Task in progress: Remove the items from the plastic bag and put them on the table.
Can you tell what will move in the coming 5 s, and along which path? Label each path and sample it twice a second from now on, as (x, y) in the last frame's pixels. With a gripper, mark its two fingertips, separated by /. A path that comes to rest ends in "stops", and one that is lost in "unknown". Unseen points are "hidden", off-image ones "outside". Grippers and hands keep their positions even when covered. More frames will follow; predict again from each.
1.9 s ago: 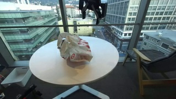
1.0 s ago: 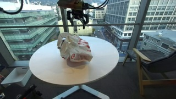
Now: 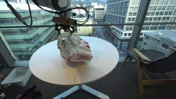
purple patterned cloth: (67, 47) (67, 47) (67, 47) (67, 47) (67, 47) (58, 44) (49, 40) (41, 38) (46, 47) (49, 54) (48, 58)
gripper: (70, 37)/(60, 35) (72, 43)/(62, 43) (77, 41)/(70, 44) (79, 43)/(73, 45) (72, 45)/(71, 45) (63, 37)/(62, 36) (51, 21)/(50, 21) (35, 19)/(34, 19) (42, 32)/(41, 32) (46, 42)/(44, 42) (50, 42)/(43, 42)

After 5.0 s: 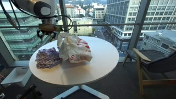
gripper: (50, 42)/(43, 42) (60, 38)/(50, 38) (63, 38)/(53, 38) (72, 41)/(64, 39) (77, 47)/(70, 45) (80, 50)/(73, 48) (81, 51)/(77, 50) (78, 51)/(78, 51) (77, 49)/(77, 49) (74, 47)/(74, 47) (70, 42)/(69, 42)

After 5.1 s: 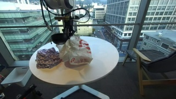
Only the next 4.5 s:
black case with strap: (61, 39) (51, 34) (42, 38) (38, 44) (44, 47) (46, 48) (49, 48) (51, 48) stops
gripper: (69, 41)/(68, 41) (61, 35)/(60, 35) (53, 40)/(53, 40) (47, 47)/(46, 47) (53, 48)/(53, 48) (57, 49)/(56, 49) (58, 47)/(53, 48) (57, 42)/(48, 41) (58, 37)/(48, 35) (64, 36)/(54, 37)

